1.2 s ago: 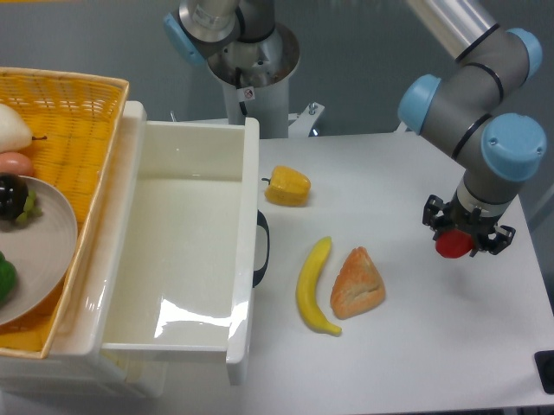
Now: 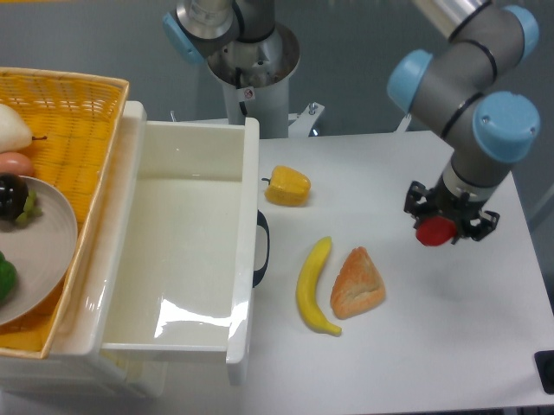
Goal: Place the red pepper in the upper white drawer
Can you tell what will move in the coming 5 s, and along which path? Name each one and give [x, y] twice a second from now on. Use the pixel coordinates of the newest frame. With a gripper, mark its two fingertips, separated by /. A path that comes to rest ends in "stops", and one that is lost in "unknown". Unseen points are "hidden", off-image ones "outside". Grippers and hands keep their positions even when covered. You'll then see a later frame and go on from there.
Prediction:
red bell pepper: [436, 230] [378, 185] [327, 152] [257, 169] [223, 191] [190, 214] [186, 227] [183, 240] [179, 249] [178, 254] [181, 256]
gripper: [435, 235]/[429, 233] [373, 188]/[367, 186] [324, 160]/[318, 158] [265, 176]/[259, 173] [214, 203]/[210, 198] [191, 223]/[187, 219] [188, 246]/[185, 241] [187, 253]/[184, 249] [183, 256]/[179, 249] [186, 269]/[171, 244] [190, 273]/[166, 235]

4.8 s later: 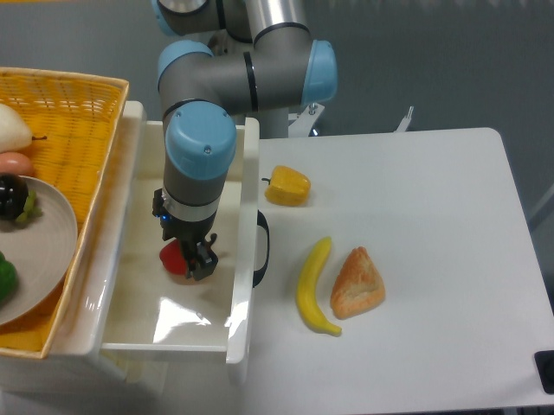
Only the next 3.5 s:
gripper: [189, 272]/[168, 237] [191, 267]/[164, 227] [206, 255]/[168, 220] [286, 240]/[232, 212] [378, 232]/[319, 214] [441, 251]/[389, 233] [452, 257]/[404, 237] [458, 260]/[414, 237]

